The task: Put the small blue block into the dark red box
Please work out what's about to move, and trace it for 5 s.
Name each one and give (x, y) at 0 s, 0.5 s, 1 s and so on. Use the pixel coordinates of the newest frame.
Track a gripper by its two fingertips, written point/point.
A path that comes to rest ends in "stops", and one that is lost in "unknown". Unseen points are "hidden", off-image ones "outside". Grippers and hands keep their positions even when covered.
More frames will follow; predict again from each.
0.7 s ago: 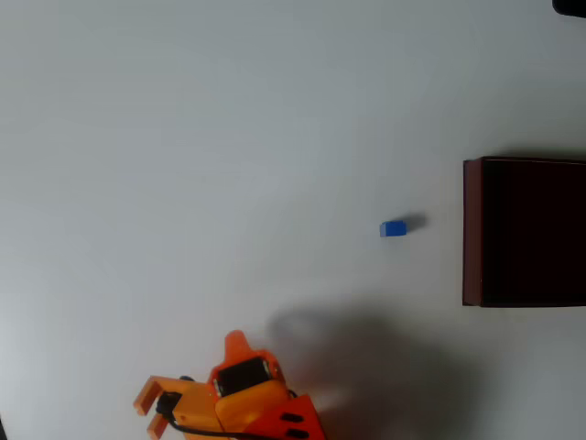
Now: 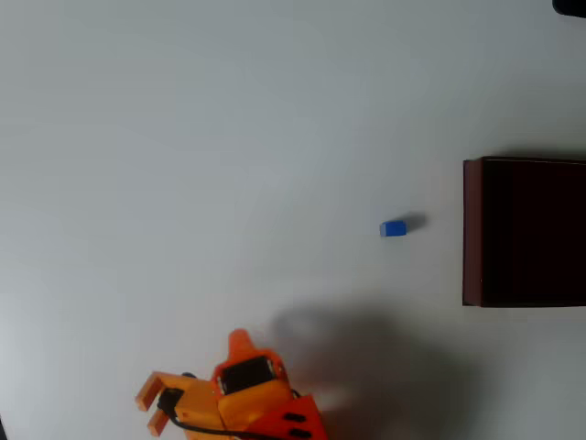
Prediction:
gripper: (243, 344)/(243, 344) (244, 344)/(244, 344) (245, 343)/(245, 343) (255, 325)/(247, 295) (307, 266)/(298, 227) (362, 250)/(355, 210) (383, 250)/(376, 214) (390, 247)/(386, 214) (393, 245)/(393, 238) (435, 241)/(437, 234) (530, 258)/(534, 252)

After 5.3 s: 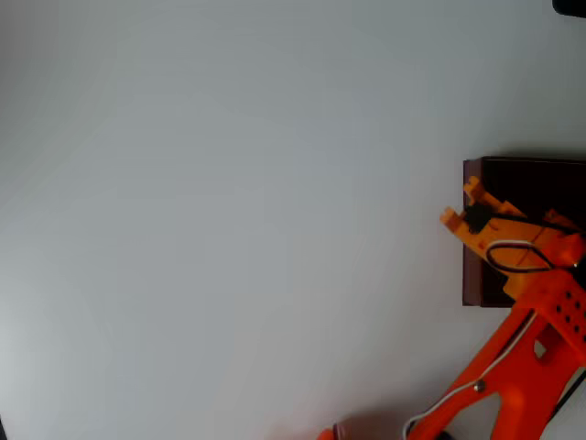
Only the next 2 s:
gripper: (518, 271)/(534, 250) (466, 292)/(475, 277) (301, 317)/(301, 317) (231, 349)/(231, 349) (228, 352)/(228, 352)

